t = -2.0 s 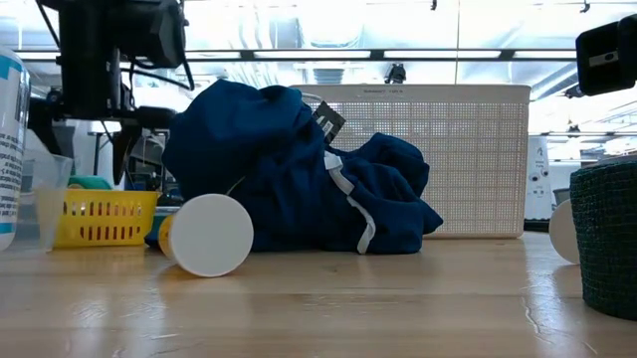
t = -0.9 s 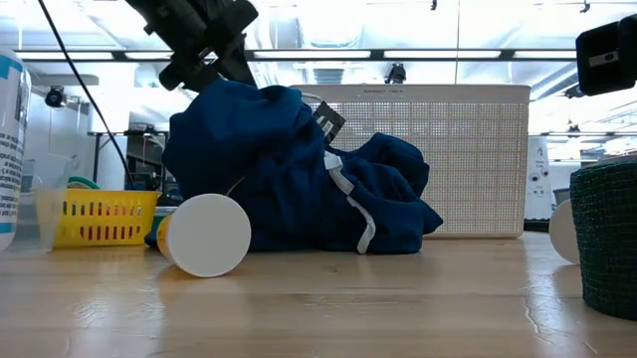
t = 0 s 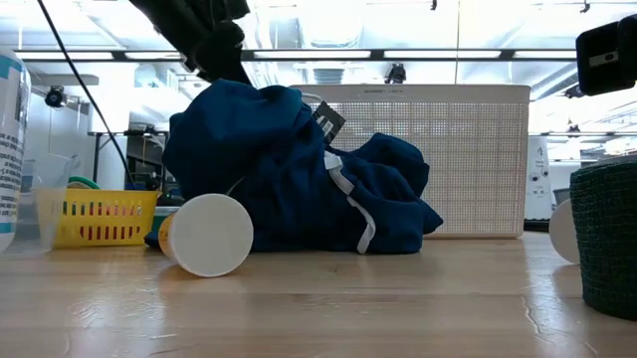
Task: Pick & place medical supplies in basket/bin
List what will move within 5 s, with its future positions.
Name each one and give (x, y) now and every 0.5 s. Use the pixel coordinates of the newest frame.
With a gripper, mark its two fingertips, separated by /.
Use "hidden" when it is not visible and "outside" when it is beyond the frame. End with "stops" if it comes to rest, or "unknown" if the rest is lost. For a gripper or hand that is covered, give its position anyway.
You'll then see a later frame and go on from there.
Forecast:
robot's left gripper: (247, 95)/(255, 98) (244, 110)/(254, 108) (226, 155)/(237, 148) (231, 149)/(243, 142) stops
robot's right gripper: outside outside outside outside outside outside outside outside outside outside outside/(474, 53)

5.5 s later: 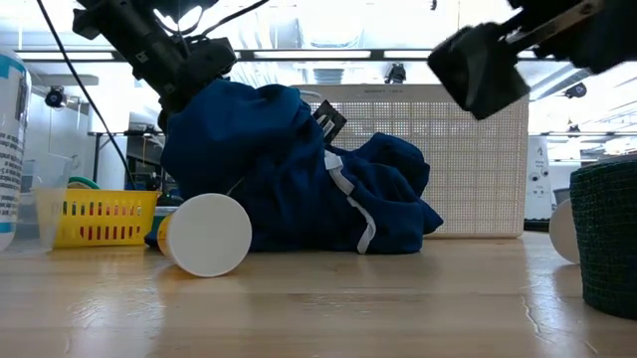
dark green bandage roll: (625, 239) (625, 239) (625, 239) (624, 239) (616, 216) (592, 127) hidden hidden hidden hidden hidden
robot's left gripper: (231, 150)/(242, 142) (231, 150)/(242, 142) (231, 150)/(242, 142) (231, 150)/(242, 142) (231, 150)/(242, 142) (231, 150)/(242, 142) (231, 150)/(242, 142) (233, 147)/(241, 144) (244, 121)/(253, 113) (221, 43)/(225, 27) (201, 54)/(204, 38)
robot's right gripper: (598, 66)/(483, 113) outside/(533, 129) outside/(574, 202) outside/(556, 232) outside/(576, 227) (525, 53)/(455, 69) outside outside outside outside (163, 1)/(185, 16)

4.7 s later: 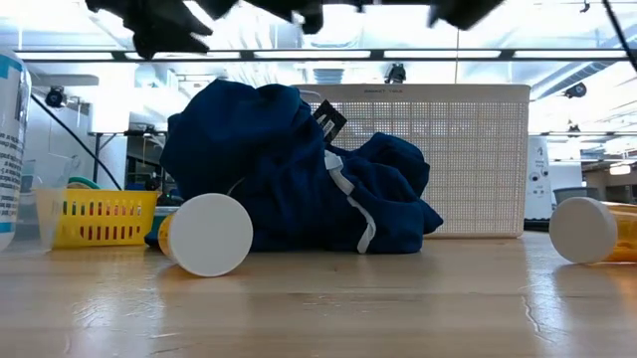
dark green bandage roll: hidden hidden (147, 111) (137, 153) (136, 187) stops
robot's left gripper: (209, 49)/(212, 34) (197, 54)/(200, 39) (194, 58)/(197, 45) stops
robot's right gripper: outside (137, 34)/(160, 47) (126, 103)/(150, 110) (127, 142)/(150, 147) (124, 173)/(147, 174) (123, 167)/(147, 168) (119, 166)/(143, 169) (119, 170)/(142, 171) (111, 169)/(148, 171) (108, 169)/(149, 172) (93, 99)/(133, 119)

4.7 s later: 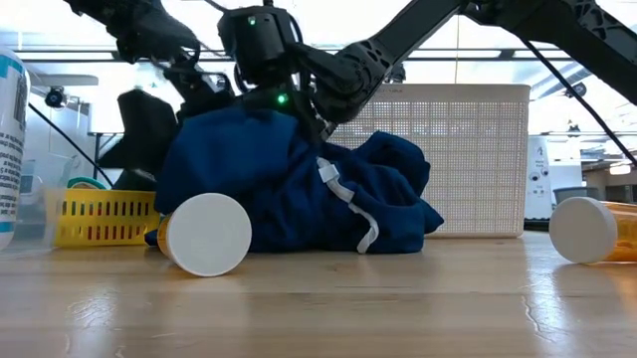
robot's left gripper: (193, 59)/(197, 46) (193, 59)/(197, 46) (193, 60)/(196, 47) (192, 62)/(196, 49) (190, 67)/(193, 56) (190, 69)/(192, 58) (189, 69)/(192, 58) (189, 69)/(192, 58) (189, 69)/(192, 58) (191, 60)/(184, 43) (188, 31)/(161, 9)
robot's right gripper: (99, 154)/(140, 163) (85, 53)/(124, 84) (141, 33)/(168, 67) (295, 8)/(295, 46) (406, 26)/(382, 62) (418, 33)/(393, 72) (415, 26)/(390, 66) (424, 26)/(395, 67) (426, 32)/(393, 62) stops

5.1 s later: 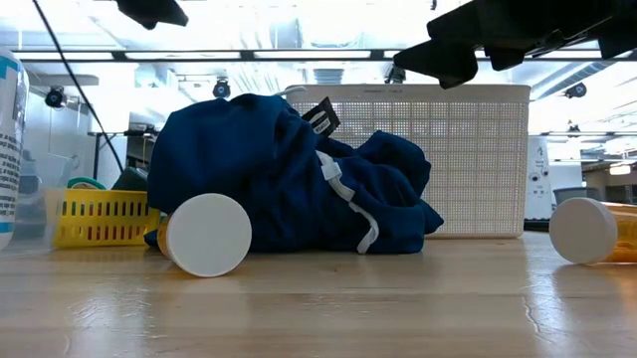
robot's left gripper: (189, 23)/outside (210, 36)/(173, 13) (222, 51)/(174, 28) (231, 122)/(180, 119) (221, 136)/(162, 124) (243, 133)/(183, 124) (252, 136)/(164, 121) (246, 135)/(159, 120) (239, 139)/(155, 124) (221, 116)/(134, 85) (222, 114)/(144, 84)

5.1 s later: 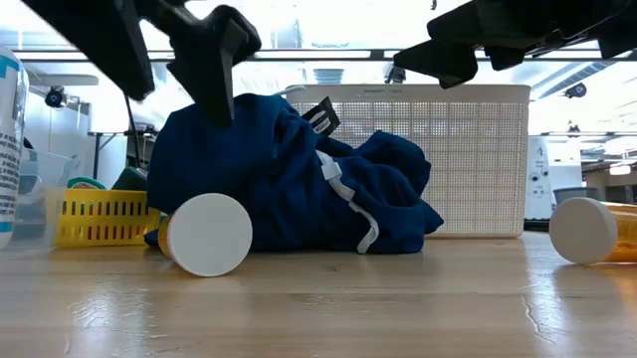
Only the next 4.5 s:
orange pill bottle with white cap: (202, 235) (202, 235) (217, 234) (217, 234) (220, 234) (223, 229) (225, 224) (228, 219) (223, 121) (163, 23)
robot's left gripper: (224, 126)/(144, 102) (229, 190)/(151, 191) (235, 223)/(176, 234) (235, 223)/(178, 233) (229, 223)/(193, 229) (229, 221)/(199, 226) (225, 223)/(190, 226) (234, 206)/(200, 207) (232, 139)/(201, 120) (166, 22)/outside

